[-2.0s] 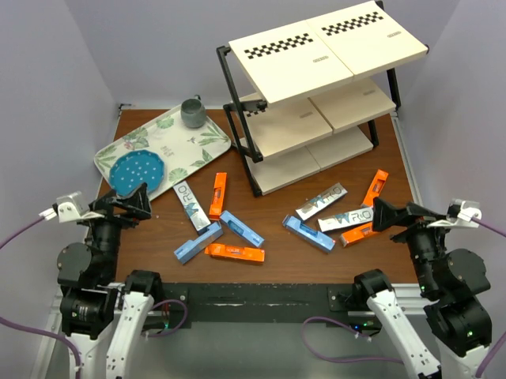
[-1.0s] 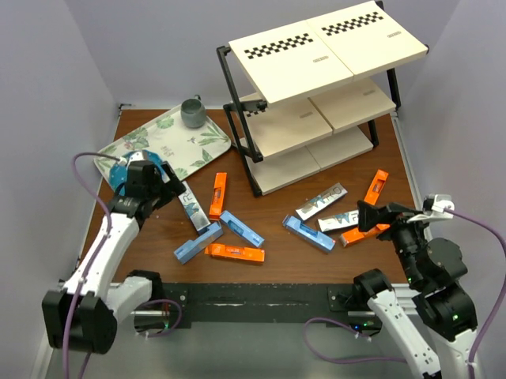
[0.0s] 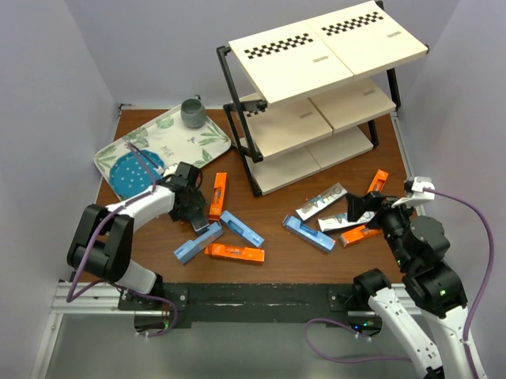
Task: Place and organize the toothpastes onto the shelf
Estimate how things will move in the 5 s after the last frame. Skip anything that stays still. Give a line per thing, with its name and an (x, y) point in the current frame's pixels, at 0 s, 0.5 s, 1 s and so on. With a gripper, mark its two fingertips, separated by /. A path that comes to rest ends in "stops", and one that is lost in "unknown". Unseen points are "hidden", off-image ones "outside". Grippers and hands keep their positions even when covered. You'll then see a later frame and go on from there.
silver toothpaste box: (192, 207) (192, 200) (197, 185) (239, 212) (264, 212) (268, 212) (270, 212) (277, 207) (283, 203) (308, 179) (344, 156)
robot's left gripper: (182, 216)/(200, 207) (183, 215)/(196, 209) (194, 187)/(208, 188) (237, 210)/(245, 223) (263, 209)/(265, 224) (267, 208)/(267, 224) (269, 207)/(268, 223) (270, 207)/(269, 222) (256, 185)/(262, 216) (183, 175)/(213, 188) (153, 176)/(187, 178)
robot's right gripper: (347, 192)/(378, 193) (346, 197)/(377, 197) (326, 201)/(355, 195) (299, 217)/(315, 195) (291, 216)/(301, 188) (290, 216)/(295, 186) (288, 222)/(290, 196) (288, 218)/(289, 203) (291, 220)/(296, 207) (311, 191)/(324, 186) (348, 169)/(361, 169)

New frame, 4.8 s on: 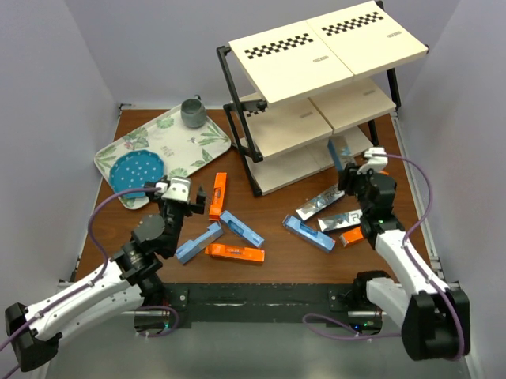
silver toothpaste box: (343, 158) (345, 152) (345, 147) (341, 145) (341, 144) (341, 144) (340, 143) stops
robot's left gripper: (167, 175)/(200, 181) (146, 176)/(180, 176) (147, 175)/(180, 175) (148, 175)/(181, 175) (149, 175)/(182, 175) (150, 175)/(183, 175) (151, 175)/(184, 176) (151, 175)/(184, 176) (152, 175)/(185, 176) (152, 174)/(185, 176) (147, 173)/(181, 174)
robot's right gripper: (339, 171)/(352, 171) (347, 159)/(358, 159) (342, 149)/(353, 148) (342, 144)/(361, 144) (348, 145)/(366, 156) (353, 148)/(361, 164) (352, 146)/(359, 160) (354, 140)/(359, 152) (353, 139)/(360, 152) (343, 145)/(363, 152) (320, 189)/(337, 172)

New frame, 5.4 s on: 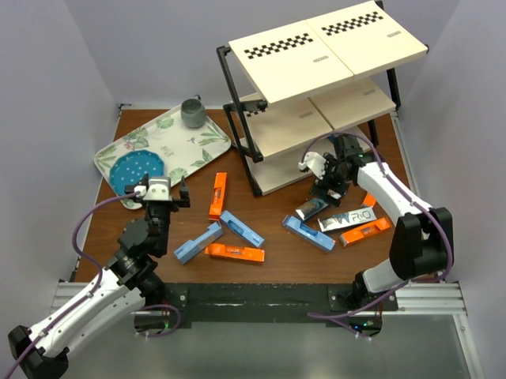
silver toothpaste box: (321, 201) (322, 202) (321, 203) (321, 203) (321, 198) (320, 182) (319, 174) stops
robot's right gripper: (327, 202)/(336, 179) (329, 213)/(330, 188) (328, 206)/(327, 181) (326, 210)/(324, 188) (326, 208)/(327, 196) (322, 188)/(329, 178) (316, 179)/(326, 172) (314, 181)/(327, 174) (316, 187)/(336, 179) (320, 194)/(339, 188) (322, 196)/(333, 192)

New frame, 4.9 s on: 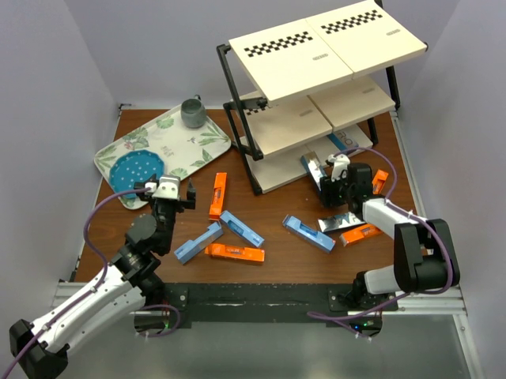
silver toothpaste box: (318, 177) (318, 166) (315, 160) (313, 160) (312, 159) (312, 159) (309, 157) (305, 155) stops
robot's right gripper: (321, 197)/(333, 192) (322, 184)/(333, 179) (318, 175)/(330, 170) (316, 168)/(334, 163) (324, 170)/(343, 180) (323, 174)/(334, 187) (321, 160)/(329, 171) (312, 160)/(318, 169) (310, 159)/(315, 168) (302, 157)/(312, 167) (317, 172)/(342, 167)

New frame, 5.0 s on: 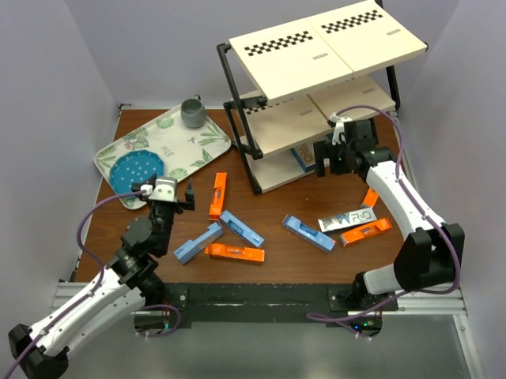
silver toothpaste box: (346, 220) (346, 220) (346, 219) (334, 216) (309, 211) (297, 211) (294, 211) stops
robot's left gripper: (157, 173)/(190, 178) (156, 174)/(190, 179) (157, 174)/(190, 180) (157, 174)/(190, 180) (158, 175)/(191, 180) (159, 175)/(192, 180) (172, 174)/(203, 184) (232, 190)/(249, 213) (262, 200)/(271, 226) (272, 202)/(277, 223) (276, 208)/(279, 221)
robot's right gripper: (316, 171)/(342, 166) (333, 217)/(347, 195) (332, 231)/(339, 207) (329, 229)/(331, 214) (294, 216)/(294, 205) (280, 228)/(279, 204) (303, 211)/(318, 195) (307, 197)/(326, 186) (313, 189)/(337, 179) (315, 193)/(339, 183) (314, 195)/(338, 185)

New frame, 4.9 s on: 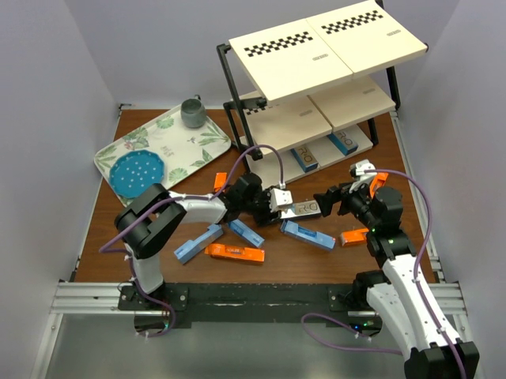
silver toothpaste box: (293, 211) (292, 210) (284, 207) (277, 204) (278, 204) (279, 202) (282, 195) (294, 179) (282, 179) (274, 169) (266, 173)
robot's left gripper: (276, 207)/(279, 221) (274, 207)/(276, 219) (266, 201)/(268, 214) (254, 200)/(256, 215) (256, 200)/(258, 214) (255, 197)/(258, 214) (236, 172)/(251, 198) (188, 161)/(218, 173) (174, 159)/(205, 166) stops
robot's right gripper: (314, 194)/(338, 184) (314, 194)/(337, 185) (302, 192)/(320, 188) (298, 197)/(311, 196) (295, 195)/(303, 198) (296, 196)/(299, 198) (303, 191)/(306, 195) (317, 181)/(320, 187) (295, 181)/(300, 188) (281, 170)/(286, 177) (270, 178)/(280, 191)

